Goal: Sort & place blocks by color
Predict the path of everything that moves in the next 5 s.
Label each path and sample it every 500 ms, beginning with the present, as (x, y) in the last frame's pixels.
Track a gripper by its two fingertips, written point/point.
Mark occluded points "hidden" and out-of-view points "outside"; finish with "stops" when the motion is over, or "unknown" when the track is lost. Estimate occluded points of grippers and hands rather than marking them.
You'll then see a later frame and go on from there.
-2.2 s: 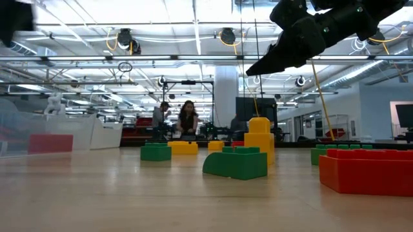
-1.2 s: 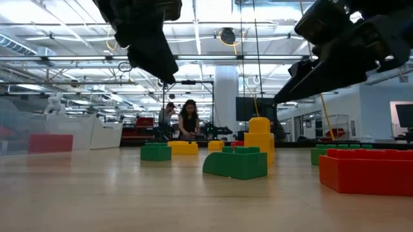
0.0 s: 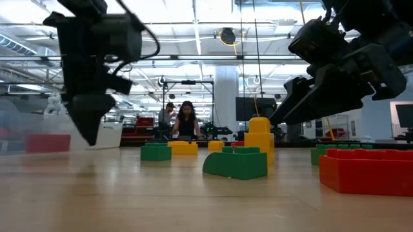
tall yellow block: (259, 142) (259, 142) (259, 142) (259, 142) (259, 142) (259, 142) (251, 142) (249, 137) (237, 52) stops
robot's left gripper: (85, 138)/(91, 145) (74, 139)/(79, 148) (133, 104)/(138, 104) (164, 66)/(162, 54) (185, 56)/(188, 48) (205, 45)/(211, 36) (206, 44)/(212, 34) (202, 47)/(208, 37) (205, 43)/(207, 31) (228, 30)/(235, 14) (242, 53)/(251, 43)
robot's right gripper: (286, 120)/(273, 121) (286, 120)/(273, 121) (286, 120)/(273, 121) (282, 112)/(270, 116) (275, 113)/(265, 116) (272, 124)/(263, 127) (252, 149)/(245, 149) (246, 155)/(242, 153) (230, 64)/(227, 68) (230, 57)/(227, 61) (231, 63)/(230, 66)

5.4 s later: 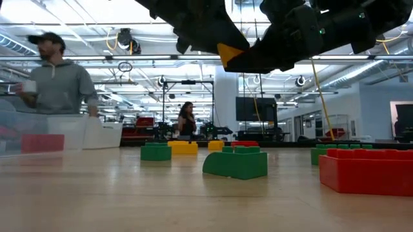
tall yellow block: (235, 52) (157, 27) hidden hidden hidden hidden hidden hidden hidden hidden hidden
robot's left gripper: (237, 56)/(244, 50) (165, 34)/(167, 24) outside outside outside outside (62, 61)/(49, 48) (144, 94)/(140, 95) (157, 129)/(142, 135) (165, 145)/(150, 150) (164, 154)/(151, 160)
robot's right gripper: (231, 62)/(229, 65) (235, 70)/(232, 73) (238, 80)/(235, 82) (240, 83)/(236, 85) (239, 82)/(236, 85) (240, 83)/(236, 85) (245, 93)/(242, 95) (255, 108)/(251, 109) (260, 114)/(255, 114) stops

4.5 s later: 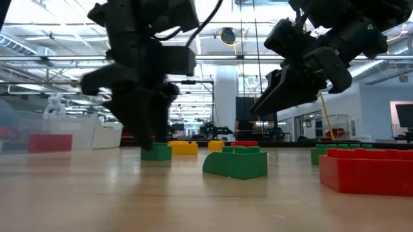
small green block: (156, 152) (156, 152) (150, 131) (136, 93) (116, 93) (99, 99) (95, 108) hidden hidden hidden hidden
robot's left gripper: (165, 145)/(150, 150) (164, 154)/(151, 160) (152, 132)/(148, 133) (136, 90)/(139, 91) (114, 96)/(121, 97) (95, 100)/(103, 102) (93, 105)/(104, 107) (97, 105)/(111, 108) (149, 97)/(160, 94) (169, 126)/(174, 127) (186, 127)/(186, 132)

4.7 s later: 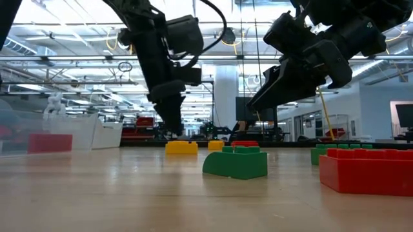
long yellow block: (181, 148) (181, 148) (181, 148) (178, 131) (171, 102) (154, 78) hidden hidden hidden hidden hidden
robot's left gripper: (177, 131)/(180, 134) (185, 132)/(186, 135) (182, 152)/(183, 154) (181, 149)/(182, 149) (180, 116)/(180, 114) (140, 89)/(134, 78) outside outside outside outside outside
robot's right gripper: (256, 106)/(251, 107) (256, 107)/(251, 108) (257, 108)/(252, 109) (258, 109)/(252, 110) (258, 110)/(253, 110) (259, 111)/(254, 112) (259, 111)/(254, 112) (253, 103)/(248, 103) (240, 90)/(236, 89) stops

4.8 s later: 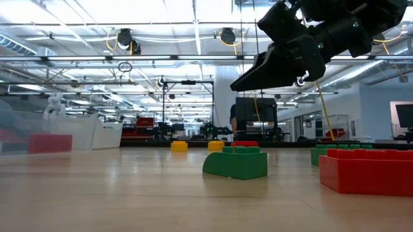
small yellow block: (179, 146) (179, 146) (179, 146) (179, 146) (179, 146) (179, 146) (179, 146) (177, 146) (170, 146) (163, 129) (129, 79)
robot's left gripper: outside outside outside (60, 66)/(60, 65) (160, 69)/(160, 68) (178, 93)/(179, 93) (176, 109)/(182, 107) (171, 142)/(180, 143) (170, 148)/(179, 149) (166, 141)/(171, 141) (147, 85)/(152, 80)
robot's right gripper: (237, 88)/(234, 88) (237, 87)/(234, 88) (236, 85)/(233, 85) (236, 85)/(233, 86) (260, 63)/(260, 66) (271, 71)/(270, 74) (270, 71)/(269, 73) (272, 72)/(270, 74) (275, 78)/(273, 80) stops

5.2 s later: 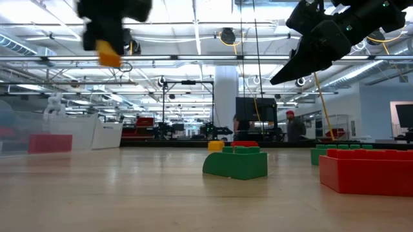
long green block: (343, 155) (343, 155) (343, 155) (343, 155) (343, 155) (343, 155) (343, 155) (340, 155) (315, 134) (263, 82) (248, 70)
robot's left gripper: (118, 67)/(121, 56) outside outside outside (139, 63)/(148, 57) (204, 35)/(210, 23) (223, 71)/(229, 63) (223, 73)/(228, 65) (222, 74)/(228, 66) (228, 66)/(233, 57) (230, 61)/(236, 54)
robot's right gripper: (275, 78)/(273, 80) (275, 78)/(273, 80) (273, 74)/(271, 77) (273, 74)/(271, 77) (272, 74)/(270, 76) (296, 77)/(288, 83) (353, 90)/(331, 96) (360, 144)/(331, 142) (344, 151)/(330, 148) (271, 83)/(268, 81) (258, 72)/(255, 72)

